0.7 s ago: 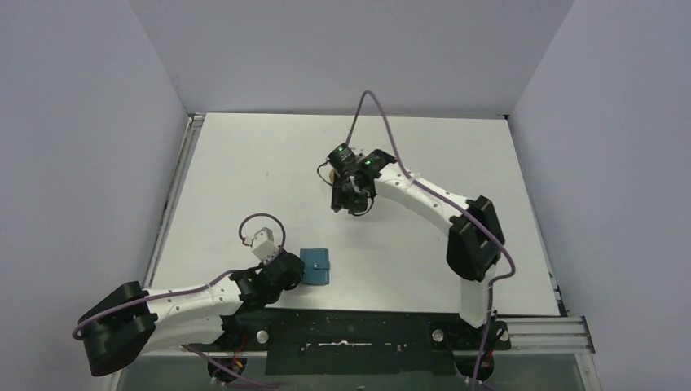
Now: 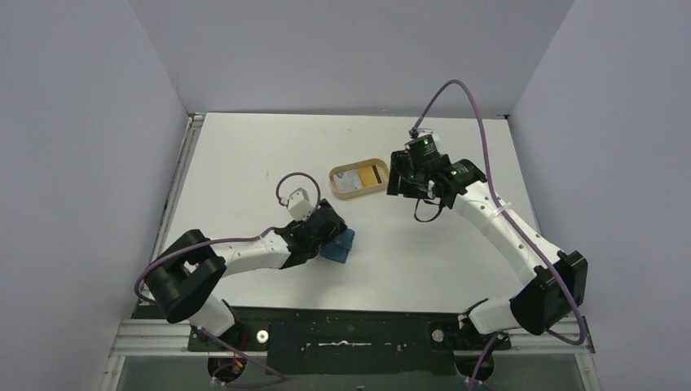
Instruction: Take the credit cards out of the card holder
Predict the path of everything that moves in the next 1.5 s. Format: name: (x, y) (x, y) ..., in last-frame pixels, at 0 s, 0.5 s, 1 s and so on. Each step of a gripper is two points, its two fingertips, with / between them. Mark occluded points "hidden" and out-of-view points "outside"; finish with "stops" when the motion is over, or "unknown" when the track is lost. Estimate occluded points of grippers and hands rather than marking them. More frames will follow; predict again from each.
robot's left gripper: (321, 233)/(340, 220) (277, 195)/(304, 184) (238, 198)/(268, 192) (236, 198)/(266, 194)
robot's right gripper: (390, 189)/(412, 191) (391, 199)/(424, 200) (406, 196)/(440, 199) (413, 190)/(448, 194)

